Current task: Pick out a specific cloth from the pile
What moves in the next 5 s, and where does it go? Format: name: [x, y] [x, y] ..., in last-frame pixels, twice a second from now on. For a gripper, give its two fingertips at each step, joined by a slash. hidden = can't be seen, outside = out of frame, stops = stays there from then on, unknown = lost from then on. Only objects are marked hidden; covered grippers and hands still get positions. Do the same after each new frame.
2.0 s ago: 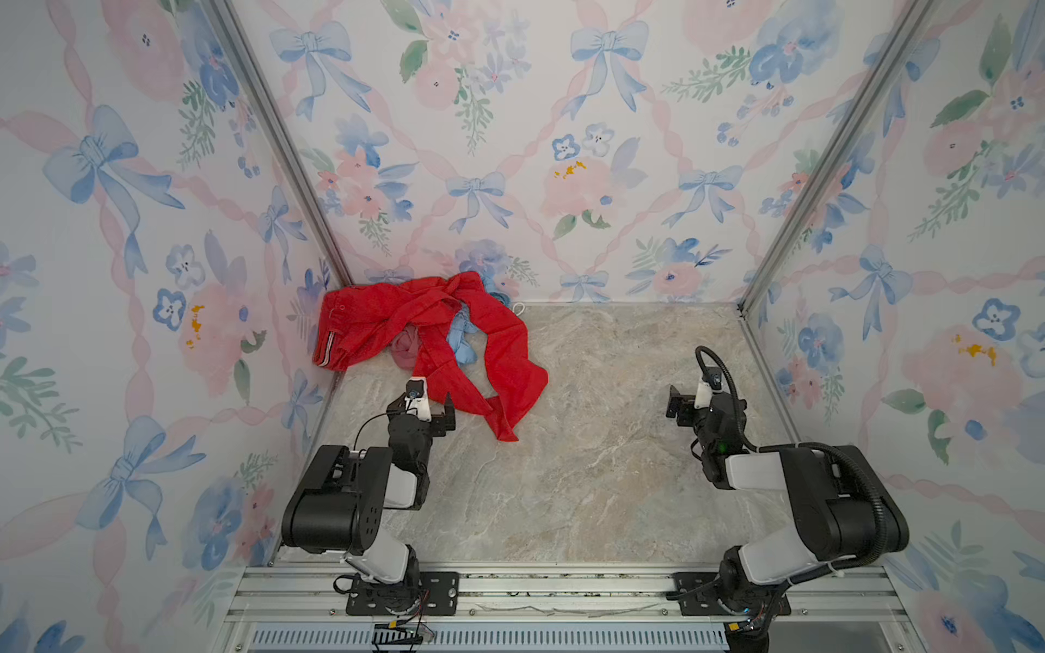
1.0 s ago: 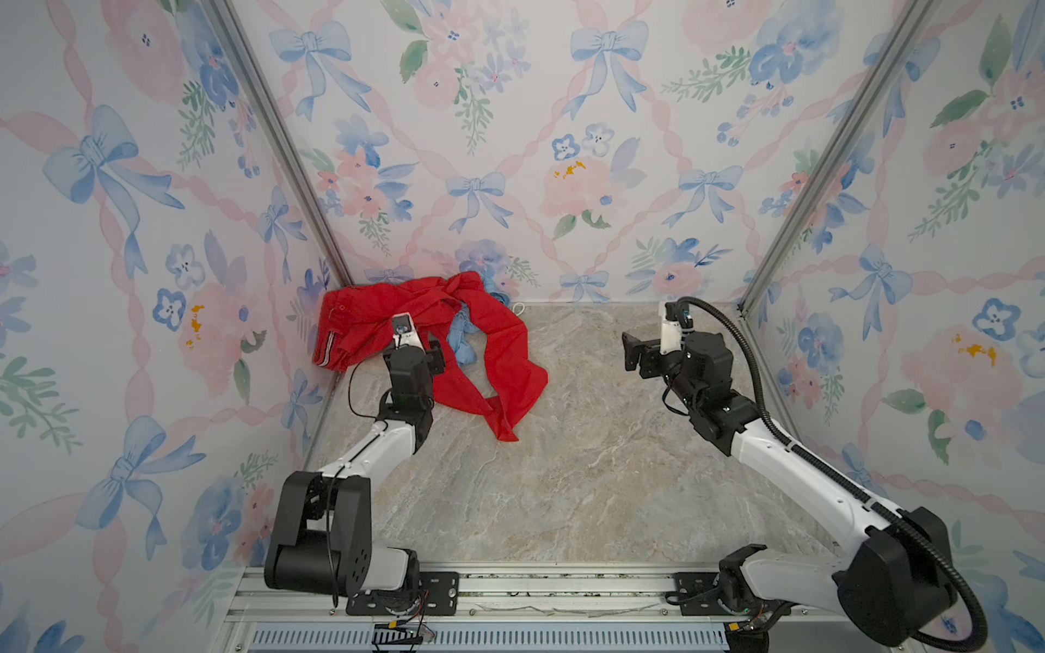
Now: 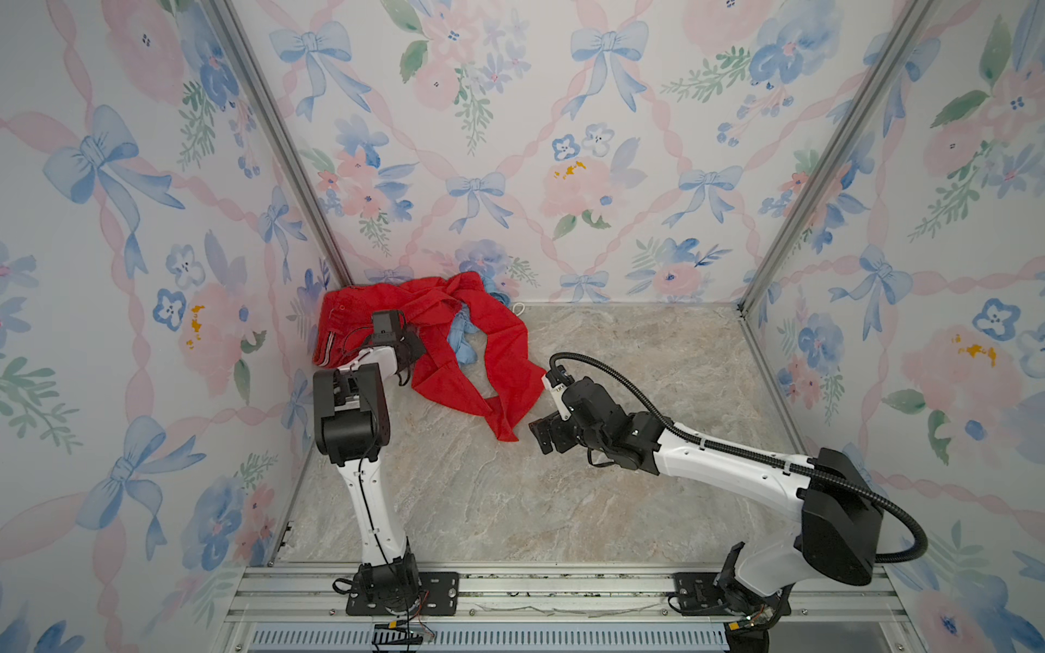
dusty pink cloth: [407, 344] [415, 333] [517, 272] [610, 356] [633, 426] [632, 425] [630, 421] [669, 393] [694, 357] [681, 378] [678, 391]
left gripper: [407, 331]/[418, 348] [420, 328]/[426, 333] [515, 263]/[520, 269] [594, 307]/[590, 324] [654, 343]/[666, 356] [708, 280]/[741, 284] [674, 300]/[700, 305] [622, 358]/[617, 389] [607, 363]/[595, 391] [613, 376]/[594, 404] [615, 391]/[594, 417]
right gripper: [544, 451]/[531, 424] [552, 447]/[537, 418] [601, 439]/[590, 406] [663, 428]/[661, 398] [671, 427]/[677, 403] [671, 455]/[676, 434] [673, 449]/[678, 432] [714, 351]/[718, 336] [719, 311]/[724, 298] [732, 345]/[737, 335] [702, 353]/[707, 344]

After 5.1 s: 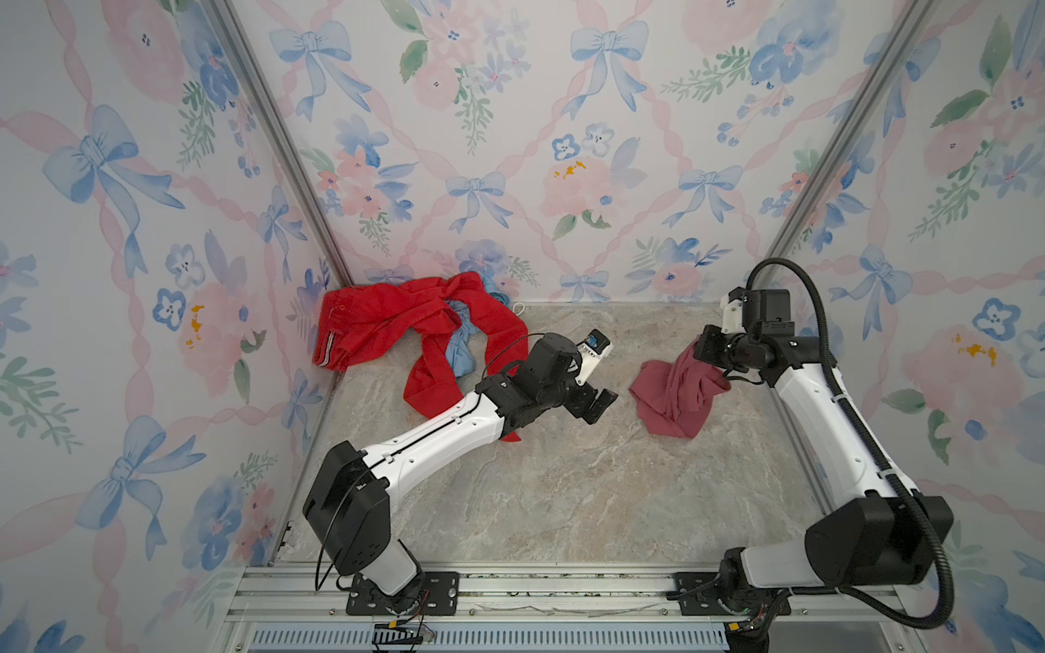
dusty pink cloth: [678, 393] [671, 399] [668, 400] [671, 399] [670, 394] [683, 385] [693, 361] [693, 353] stops
left gripper: [616, 393]/[594, 420] [611, 399]/[588, 427] [612, 405]/[587, 431] [607, 415]/[584, 440] [602, 419]/[579, 445] [598, 418]/[575, 446] [595, 413]/[571, 443] [589, 408]/[566, 440] [575, 405]/[555, 437] [501, 407]/[507, 427] [393, 419]/[443, 416]
right gripper: [696, 354]/[700, 344] [686, 377]/[689, 369] [680, 399]/[683, 387] [654, 394]/[654, 367] [651, 396]/[649, 373] [674, 376]/[673, 360] [688, 346]/[690, 333] [686, 346]/[688, 333] [685, 340]/[690, 316] [693, 371]/[699, 344] [689, 446]/[694, 418]

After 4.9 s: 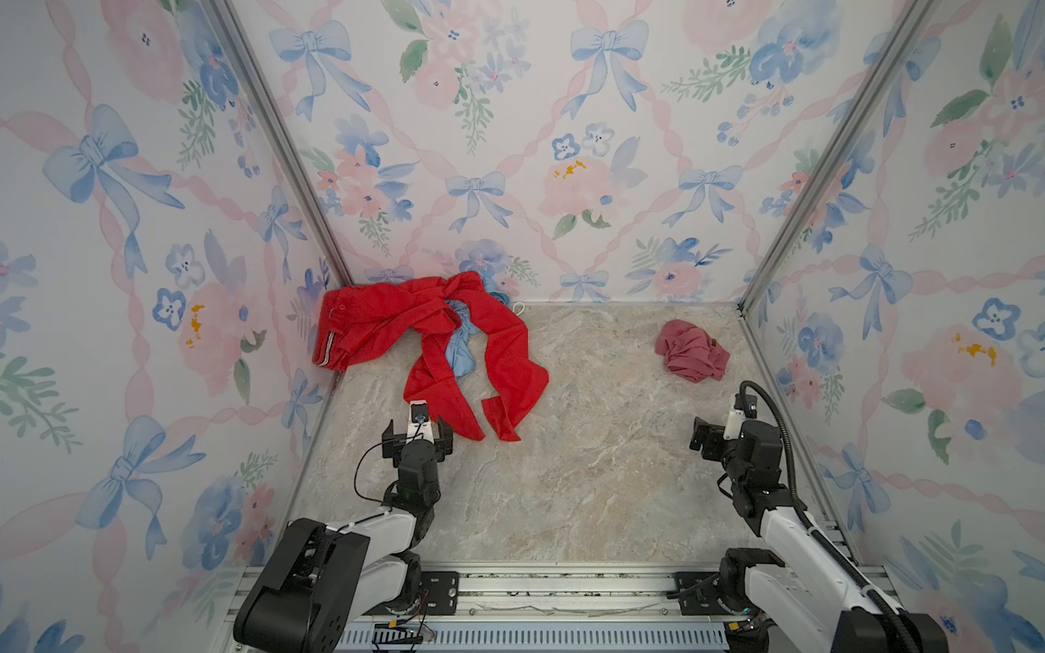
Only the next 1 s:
right gripper: [691, 447]/[696, 420] [679, 434]/[682, 406] [663, 416]/[668, 389]

